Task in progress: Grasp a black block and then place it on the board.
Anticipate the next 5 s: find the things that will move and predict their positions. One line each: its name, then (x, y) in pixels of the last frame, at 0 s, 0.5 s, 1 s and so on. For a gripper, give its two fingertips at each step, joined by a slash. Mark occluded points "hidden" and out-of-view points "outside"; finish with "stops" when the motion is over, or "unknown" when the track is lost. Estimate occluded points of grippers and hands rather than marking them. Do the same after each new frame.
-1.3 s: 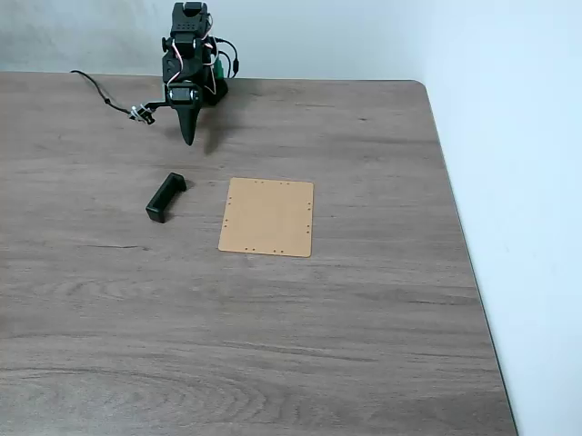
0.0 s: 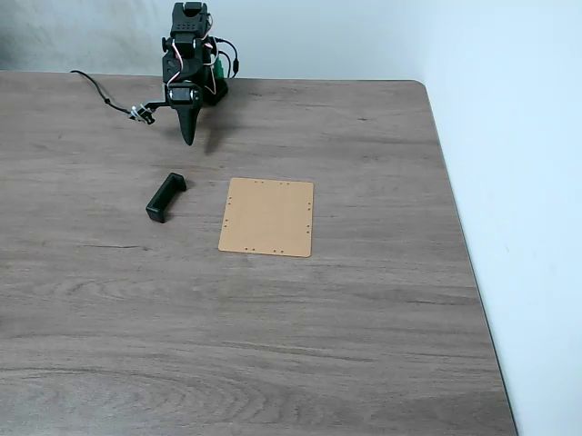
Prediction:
gripper: (189, 146)/(189, 146) (189, 146)/(189, 146) (189, 146)/(189, 146) (189, 146)/(189, 146) (173, 146)/(173, 146) (154, 153)/(162, 157) (151, 169)/(165, 175) (153, 179)/(169, 186) (157, 188)/(173, 194) (156, 196)/(165, 199) (152, 198)/(152, 198)

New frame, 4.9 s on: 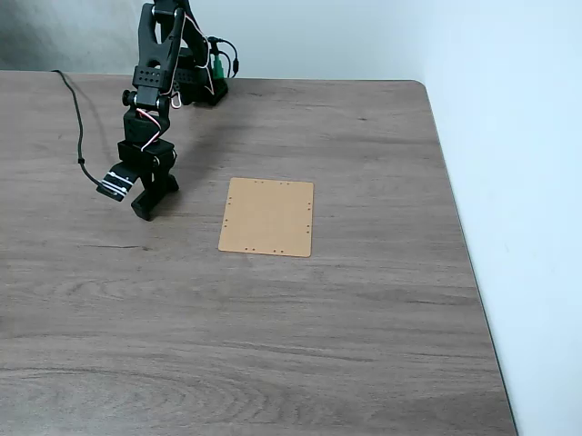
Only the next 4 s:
black block: (155, 196) (193, 196) (232, 195) (257, 199) (266, 209) (270, 213) stops
gripper: (152, 198)/(152, 198) (177, 188)/(177, 188) (244, 185)/(244, 185) (255, 205)/(255, 205) (261, 210)/(269, 210) (253, 203)/(264, 203) (197, 167)/(197, 167) (189, 144)/(189, 144) (191, 142)/(191, 142)

